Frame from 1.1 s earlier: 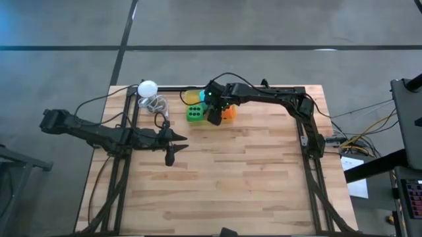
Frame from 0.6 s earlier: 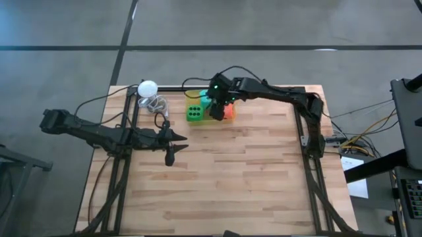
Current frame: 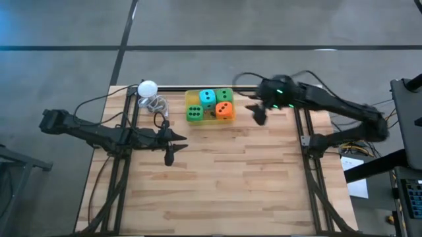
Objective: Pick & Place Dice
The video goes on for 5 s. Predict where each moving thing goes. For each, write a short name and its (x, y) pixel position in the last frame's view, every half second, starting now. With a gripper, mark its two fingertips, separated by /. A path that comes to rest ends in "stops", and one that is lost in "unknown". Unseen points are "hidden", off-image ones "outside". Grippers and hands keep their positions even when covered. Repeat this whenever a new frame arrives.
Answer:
robot's left gripper: (187, 139)/(188, 145) (187, 138)/(189, 145) (187, 138)/(189, 145) (188, 136)/(189, 143) (174, 131)/(175, 137) (170, 135)/(170, 142) stops
robot's right gripper: (245, 106)/(248, 98) (270, 126)/(271, 118) (270, 138)/(270, 130) (269, 142)/(268, 134) (267, 145)/(266, 137) (267, 147)/(266, 139) (269, 150)/(266, 141) stops

